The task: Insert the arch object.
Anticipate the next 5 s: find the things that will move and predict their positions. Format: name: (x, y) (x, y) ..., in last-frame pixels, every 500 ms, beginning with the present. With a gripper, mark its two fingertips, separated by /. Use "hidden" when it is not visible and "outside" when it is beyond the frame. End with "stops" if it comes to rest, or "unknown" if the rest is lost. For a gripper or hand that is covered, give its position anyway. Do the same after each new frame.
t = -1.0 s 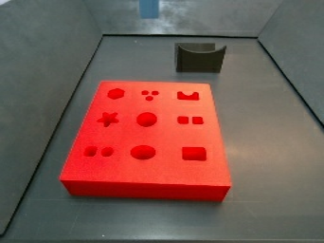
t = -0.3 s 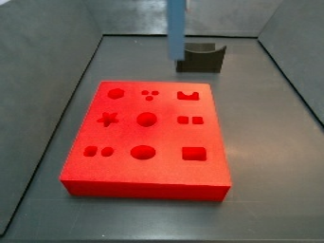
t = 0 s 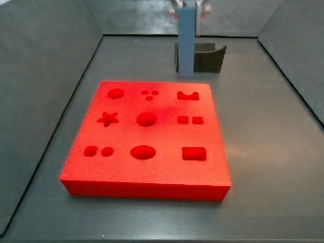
blue arch peg: (187, 42) (191, 65) (189, 73) (189, 73) (190, 72) (192, 71) (192, 72) (191, 75) (189, 80) (186, 88) (183, 97)
gripper: (200, 30)/(175, 31) (205, 60)/(183, 57) (200, 71)/(183, 65) (197, 73)/(185, 64) (193, 74)/(188, 64) (191, 73)/(190, 63) (193, 71)/(192, 61) (191, 72)/(191, 62) (189, 76)/(189, 65) (186, 84)/(187, 74) (183, 94)/(183, 84)

